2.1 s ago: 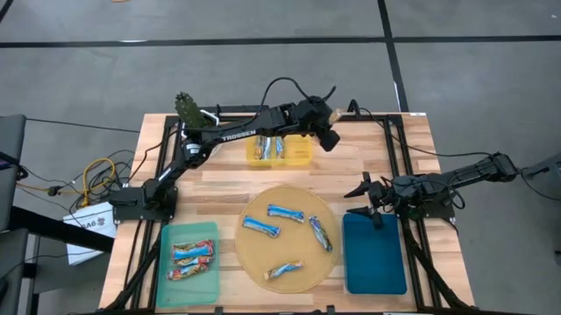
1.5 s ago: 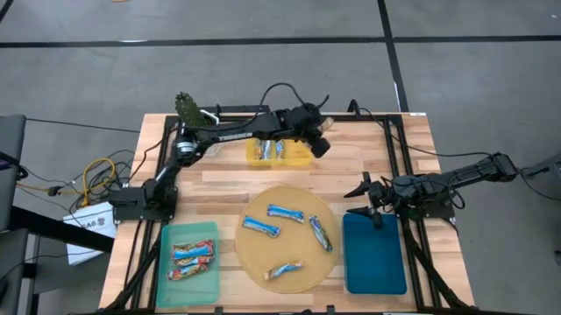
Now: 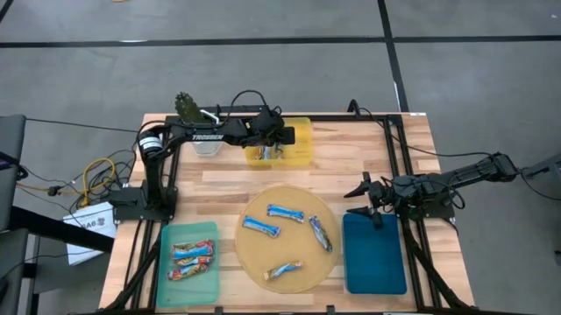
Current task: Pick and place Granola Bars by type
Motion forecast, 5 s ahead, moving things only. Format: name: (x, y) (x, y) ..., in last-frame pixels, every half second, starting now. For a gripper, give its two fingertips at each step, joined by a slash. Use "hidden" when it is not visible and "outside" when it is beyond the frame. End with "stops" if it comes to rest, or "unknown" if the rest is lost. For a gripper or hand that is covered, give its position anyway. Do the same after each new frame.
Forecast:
robot's left gripper: (280, 137)/(282, 137) (273, 138)/(277, 137) (272, 137)/(277, 137) (288, 136)/(292, 137) (322, 163)/(323, 168) (323, 213)/(319, 218) (308, 262)/(302, 267) (291, 294)/(285, 300) (282, 272)/(279, 279) (272, 265)/(272, 273) (279, 270)/(280, 277)

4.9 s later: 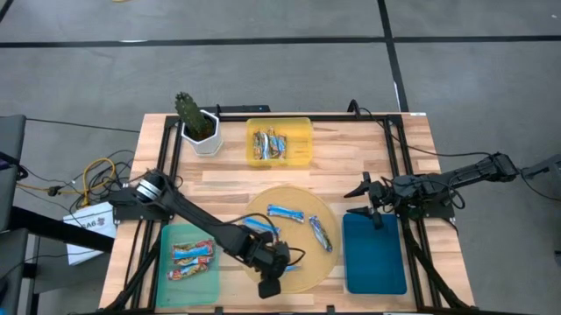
blue and orange granola bar: (283, 270) hidden hidden hidden hidden hidden hidden (323, 276) (333, 240) (330, 183) (317, 150)
robot's left gripper: (277, 268)/(278, 276) (282, 262)/(283, 275) (283, 261)/(284, 276) (283, 261)/(284, 272) (292, 270)/(292, 274) (295, 273)/(295, 273) (305, 280)/(305, 280) (328, 279)/(328, 279) (335, 251)/(335, 251) (335, 179)/(335, 179) (309, 126)/(309, 126)

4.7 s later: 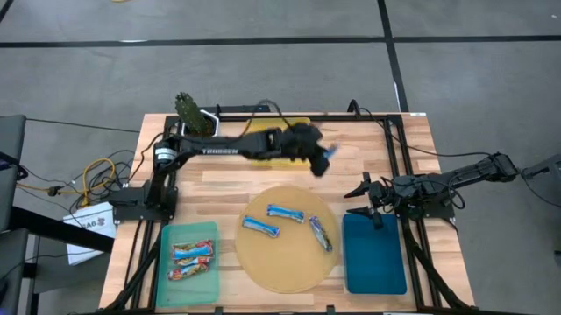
blue and orange granola bar: (326, 155) (310, 147) (295, 140) (291, 143) (293, 144) stops
robot's left gripper: (328, 152)/(328, 152) (301, 123)/(301, 123) (295, 131)/(295, 131) (287, 142)/(287, 142) (285, 141)/(286, 141) (286, 141)/(290, 140) (313, 137)/(316, 139) (315, 182)/(313, 187) (287, 211)/(283, 216) (263, 223)/(260, 228) (258, 216)/(254, 223)

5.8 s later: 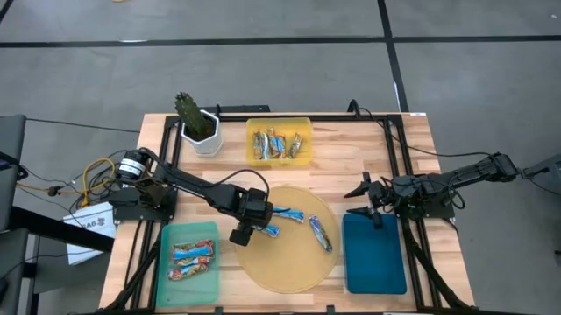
blue granola bar: (261, 227) (261, 228) (262, 229) (265, 224) (267, 220) (287, 197) (294, 173) (295, 168) (300, 159) stops
robot's left gripper: (258, 217)/(254, 228) (259, 223)/(256, 231) (260, 226)/(259, 229) (259, 223)/(258, 225) (264, 220)/(263, 222) (284, 200)/(284, 202) (292, 178)/(292, 180) (293, 173)/(294, 175) (301, 164)/(302, 166) stops
robot's right gripper: (347, 211)/(344, 198) (347, 211)/(344, 198) (347, 211)/(344, 198) (347, 211)/(344, 198) (347, 211)/(344, 198) (345, 207)/(344, 194) (345, 195)/(343, 186) (348, 173)/(345, 173) (331, 161)/(332, 157) (307, 157)/(307, 151) (298, 157)/(298, 152)

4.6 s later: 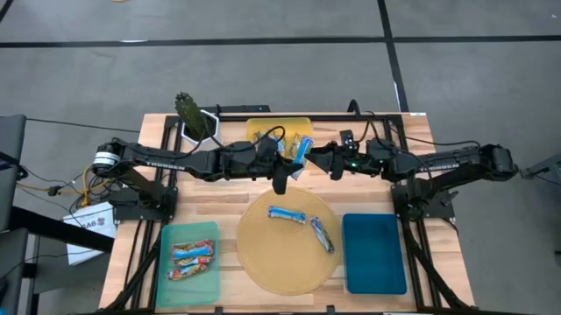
blue granola bar: (302, 157) (301, 158) (311, 170) (328, 189) (345, 209) (373, 225) (376, 229) (372, 230) stops
robot's left gripper: (302, 163)/(303, 164) (302, 163)/(302, 164) (301, 162)/(303, 166) (296, 168)/(302, 178) (293, 166)/(299, 176) (291, 167)/(297, 177) (290, 168)/(297, 178) (290, 168)/(296, 178) (288, 169)/(295, 179) (288, 169)/(295, 179) (292, 162)/(299, 171)
robot's right gripper: (305, 156)/(305, 151) (298, 156)/(298, 153) (298, 156)/(298, 155) (305, 174)/(305, 172) (337, 206)/(336, 205) (369, 233)/(368, 232) (370, 231)/(369, 230) (364, 230)/(364, 228) (360, 233)/(359, 231) (367, 234)/(366, 229) (366, 234)/(364, 225)

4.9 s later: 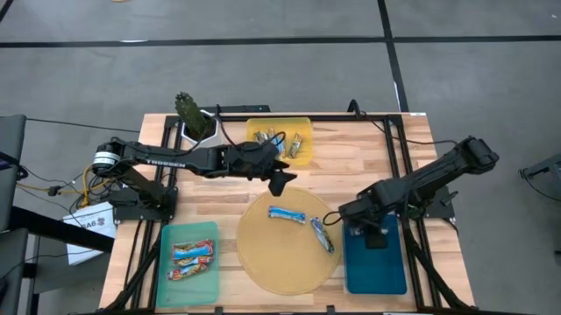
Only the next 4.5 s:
robot's left gripper: (289, 166)/(296, 176) (280, 169)/(281, 182) (233, 189)/(228, 205) (221, 188)/(217, 204) stops
robot's right gripper: (367, 234)/(365, 227) (361, 224)/(360, 214) (354, 218)/(353, 208) (349, 210)/(349, 200) (336, 204)/(336, 195) (316, 198)/(318, 190) (293, 201)/(295, 192) (288, 212)/(288, 204) (290, 221)/(291, 209) (287, 224)/(289, 209)

